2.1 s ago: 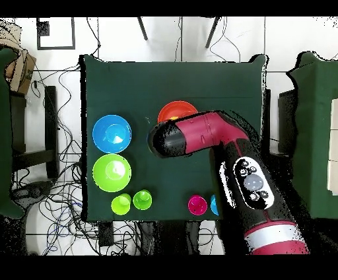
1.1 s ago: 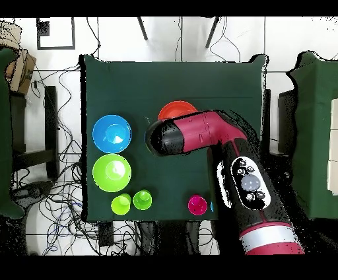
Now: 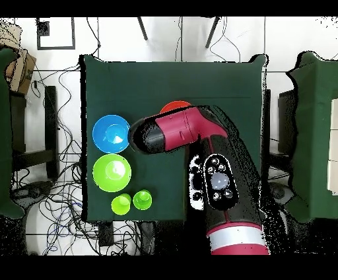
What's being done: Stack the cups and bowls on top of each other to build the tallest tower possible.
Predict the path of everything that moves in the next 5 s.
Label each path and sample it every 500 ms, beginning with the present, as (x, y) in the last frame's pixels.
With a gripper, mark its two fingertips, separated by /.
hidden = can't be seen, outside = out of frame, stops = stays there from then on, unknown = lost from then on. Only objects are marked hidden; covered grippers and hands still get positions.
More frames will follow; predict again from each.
gripper: (173, 122)/(173, 122) (178, 123)/(178, 123) (178, 125)/(178, 125) (176, 126)/(176, 126) (174, 125)/(174, 125) (173, 128)/(173, 128) (173, 132)/(173, 132) (170, 133)/(170, 133) stops

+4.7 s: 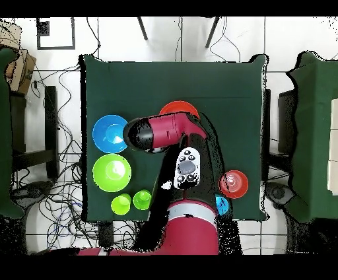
gripper: (171, 131)/(171, 131) (169, 130)/(169, 130) (168, 129)/(168, 129) (168, 128)/(168, 128) (168, 127)/(168, 127) (168, 127)/(168, 127) (168, 127)/(168, 127) (168, 127)/(168, 127) (163, 126)/(173, 127) stops

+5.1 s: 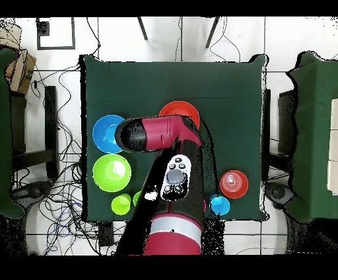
gripper: (162, 125)/(173, 126) (162, 123)/(173, 125) (166, 124)/(176, 126) (165, 126)/(176, 128) (165, 126)/(176, 127) (165, 125)/(176, 127) (165, 126)/(175, 127) (165, 127)/(175, 129) (169, 129)/(169, 129) stops

